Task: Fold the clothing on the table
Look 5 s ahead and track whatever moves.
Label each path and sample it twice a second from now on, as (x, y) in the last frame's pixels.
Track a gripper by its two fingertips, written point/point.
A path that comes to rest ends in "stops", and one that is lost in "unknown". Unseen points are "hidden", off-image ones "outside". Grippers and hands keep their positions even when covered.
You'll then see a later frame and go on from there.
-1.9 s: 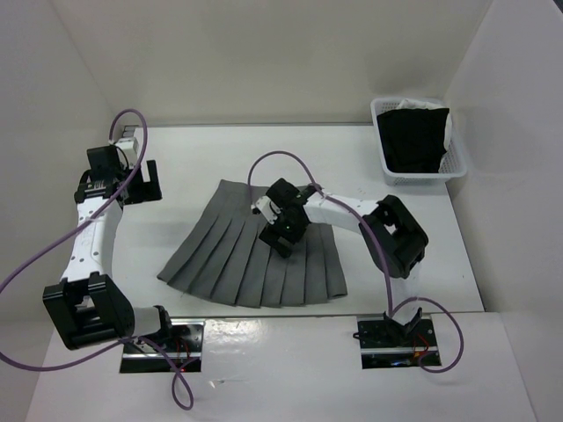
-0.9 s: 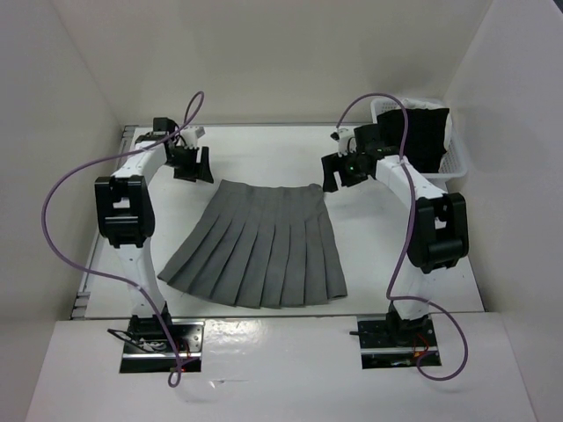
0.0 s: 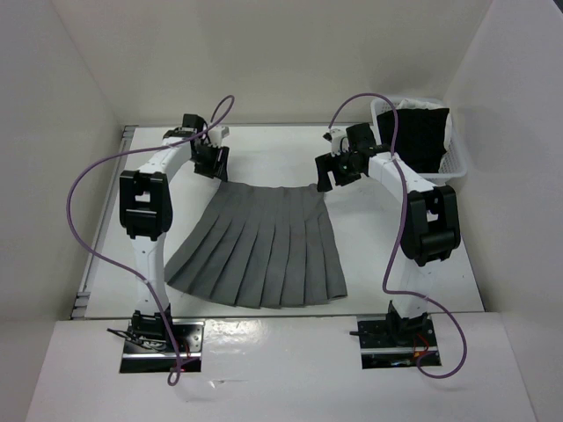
gray pleated skirt: (260, 249) (260, 249) (260, 249) (261, 249) (261, 251) (262, 252) (261, 253) (261, 253) (260, 243) (258, 226) (258, 209)
robot's left gripper: (215, 178)/(228, 180) (216, 181)/(227, 184) (219, 182)/(225, 184) (221, 185)/(225, 186) (219, 190)/(225, 191) (221, 193)/(221, 193) (219, 195)/(219, 195) (218, 195)/(218, 195) (218, 197)/(218, 197) (218, 188)/(218, 188) (222, 147)/(222, 147)
robot's right gripper: (318, 190)/(337, 182) (317, 190)/(336, 182) (317, 190)/(336, 182) (317, 189)/(336, 181) (316, 190)/(335, 183) (315, 191)/(333, 184) (308, 195)/(326, 188) (305, 195)/(322, 188) (308, 192)/(311, 191) (309, 186)/(310, 186) (307, 157)/(309, 156)

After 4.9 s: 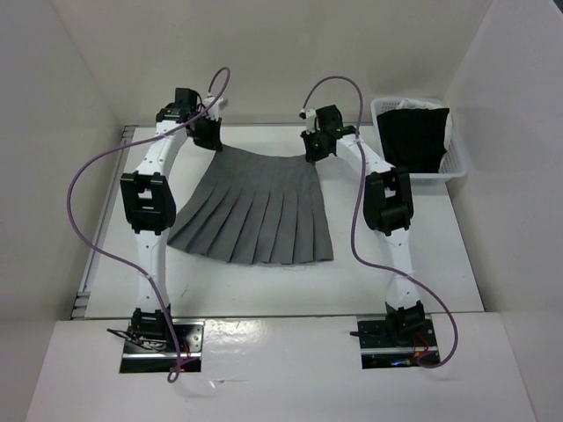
gray pleated skirt: (258, 210) (259, 207) (255, 217) (247, 242) (247, 253) (247, 258) stops
robot's left gripper: (221, 149)/(221, 149) (215, 154)/(215, 154) (205, 161)/(205, 161) (192, 212)/(192, 212) (173, 218)/(176, 222) (175, 212)/(190, 226) (197, 220)/(213, 235) (181, 222)/(201, 239) (168, 205)/(194, 213) (157, 205)/(183, 207) (156, 203)/(183, 205)
robot's right gripper: (308, 160)/(309, 159) (309, 159)/(311, 159) (308, 158)/(309, 157) (298, 215)/(299, 213) (297, 285)/(294, 267) (303, 256)/(312, 231) (313, 239)/(331, 220) (299, 263)/(310, 238) (294, 279)/(301, 253) (278, 274)/(285, 248) (254, 263)/(262, 235)

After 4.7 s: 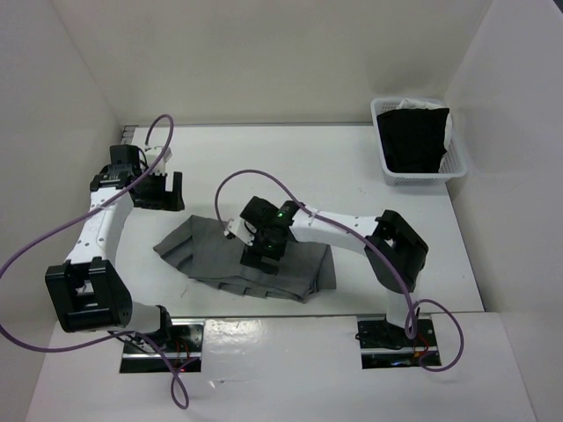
gray pleated skirt: (247, 258) (247, 258) (247, 259) (246, 256) (252, 234) (252, 221) (253, 214) (256, 210) stops
robot's left gripper: (156, 204)/(183, 206) (156, 204)/(183, 206) (155, 205)/(183, 207) (155, 205)/(182, 207) (155, 205)/(182, 207) (155, 205)/(182, 207) (155, 206)/(182, 207) (169, 202)/(190, 202) (177, 185)/(195, 185) (184, 193)/(200, 193) (190, 196)/(204, 197)
robot's right gripper: (268, 272)/(274, 245) (257, 269)/(265, 242) (261, 275)/(267, 249) (262, 273)/(266, 246) (274, 246)/(278, 221) (275, 224)/(278, 200) (279, 221)/(282, 196) (315, 173)/(334, 146) (328, 197)/(346, 178) (326, 198)/(343, 180) (325, 201)/(341, 182)

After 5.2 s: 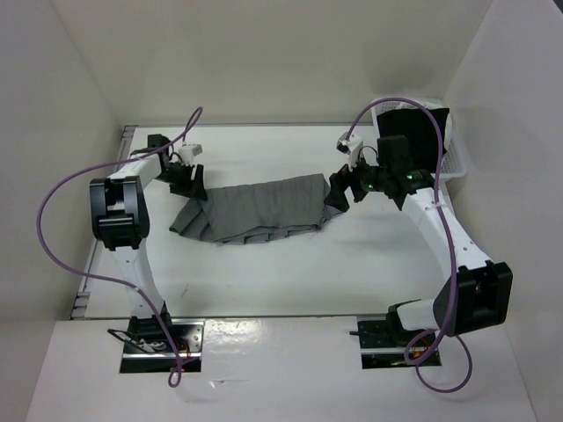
gray pleated skirt: (256, 210) (257, 210) (257, 213) (256, 216) (255, 217) (255, 217) (254, 218) (253, 218) (252, 218) stops
robot's left gripper: (194, 197)/(207, 199) (202, 202)/(203, 202) (202, 210)/(203, 210) (199, 216)/(200, 216) (197, 214)/(197, 214) (197, 216)/(198, 216) stops
robot's right gripper: (324, 201)/(341, 182) (324, 199)/(342, 181) (315, 206)/(332, 197) (319, 203)/(338, 194) (328, 204)/(347, 198) (324, 206)/(342, 199) (318, 209)/(335, 202) (311, 213)/(328, 205) (314, 212)/(329, 205) (319, 210)/(324, 208) (318, 212)/(322, 210)

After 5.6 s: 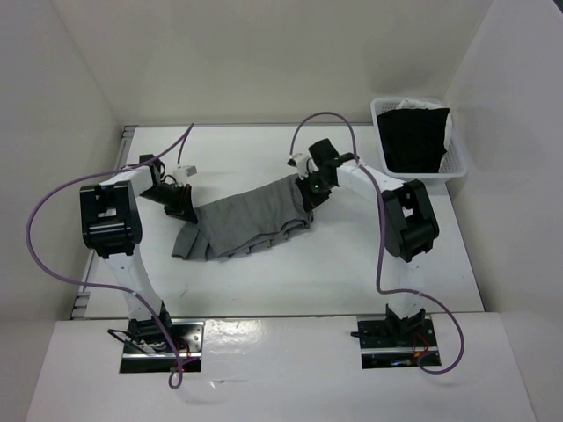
gray pleated skirt: (245, 220) (238, 222) (231, 225) (230, 230) (230, 231) (229, 232) (226, 234) (221, 238) (216, 245) stops
robot's right gripper: (306, 209)/(306, 209) (297, 188)/(297, 188) (248, 197)/(248, 197) (234, 213)/(234, 213) (234, 223)/(234, 223) (223, 228)/(223, 228) (219, 233)/(219, 233) (203, 234)/(203, 234) (187, 236)/(187, 236) (174, 246)/(185, 223) (189, 239)/(203, 210)

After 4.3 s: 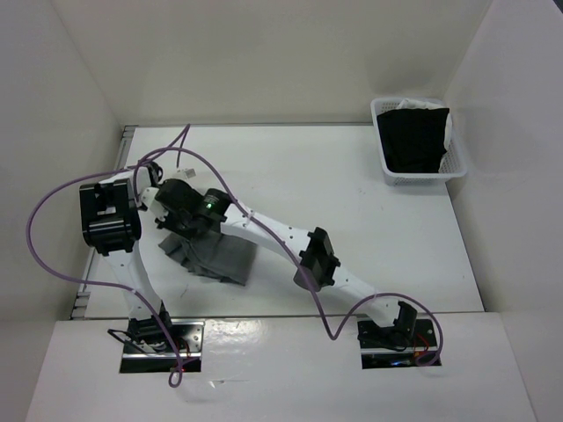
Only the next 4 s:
robot's left gripper: (199, 224)/(199, 224) (199, 225)/(200, 225) (148, 199)/(167, 199) (118, 188)/(147, 189) (117, 212)/(149, 210) stops
robot's right gripper: (179, 235)/(180, 234) (175, 247)/(188, 221) (250, 188)/(273, 159) (372, 169)/(406, 163) (411, 192)/(447, 196) stops

